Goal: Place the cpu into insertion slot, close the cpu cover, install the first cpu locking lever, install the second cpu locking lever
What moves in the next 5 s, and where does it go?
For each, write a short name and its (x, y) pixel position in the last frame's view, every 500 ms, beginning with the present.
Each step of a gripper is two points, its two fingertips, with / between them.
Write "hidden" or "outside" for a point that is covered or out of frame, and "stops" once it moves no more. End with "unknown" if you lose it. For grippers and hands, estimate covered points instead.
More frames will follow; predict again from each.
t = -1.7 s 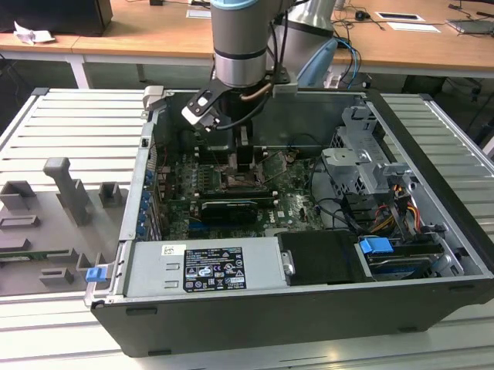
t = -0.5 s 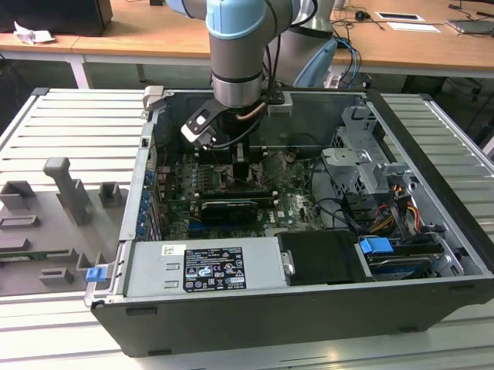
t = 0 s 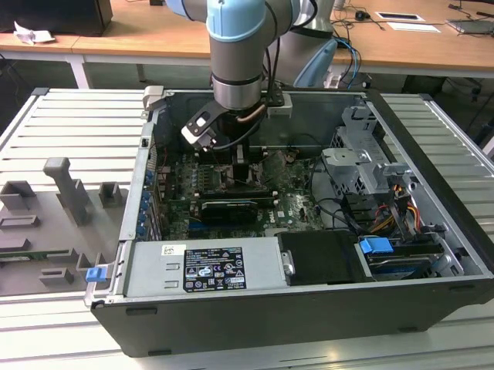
gripper: (241, 189)/(239, 173) (241, 189)/(240, 173) (241, 190)/(240, 171) (241, 189)/(240, 171) (241, 186)/(240, 171) (241, 182)/(240, 173) (241, 177)/(241, 176) (241, 175)/(241, 175) (241, 175)/(241, 174) (245, 174)/(245, 174) (245, 174)/(245, 174)

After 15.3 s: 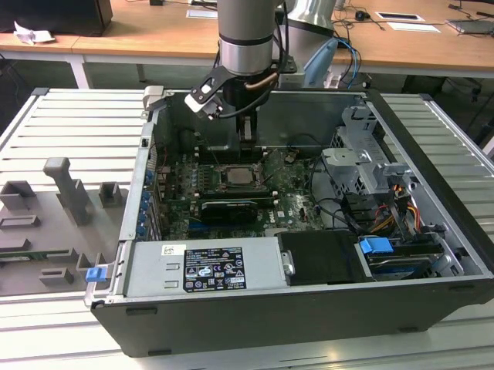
gripper: (246, 160)/(246, 160) (246, 159)/(246, 159) (246, 159)/(246, 159) (248, 159)/(248, 159) (249, 158)/(249, 157) (249, 157)/(249, 157) (252, 157)/(252, 157) (255, 157)/(255, 157) (257, 157)/(257, 157) stops

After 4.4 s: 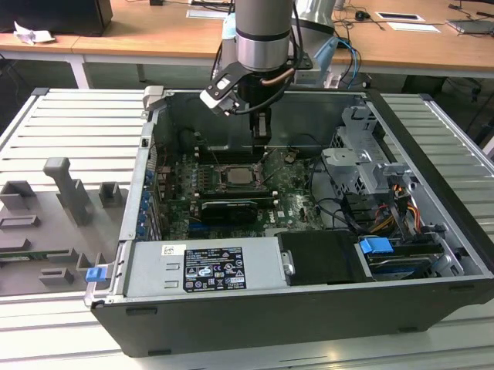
gripper: (258, 157)/(258, 157) (259, 157)/(259, 157) (260, 157)/(260, 157) (261, 157)/(261, 157) (263, 157)/(263, 157) (265, 157)/(265, 157) (266, 157)/(266, 157) (267, 157)/(267, 157) stops

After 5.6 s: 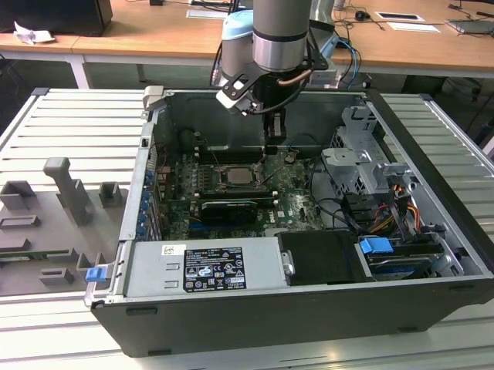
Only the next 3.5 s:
gripper: (271, 157)/(271, 157) (272, 157)/(272, 157) (274, 157)/(274, 157) (276, 157)/(276, 157) (280, 157)/(280, 156) (283, 157)/(283, 156) (287, 157)/(287, 157) (289, 157)/(289, 157)

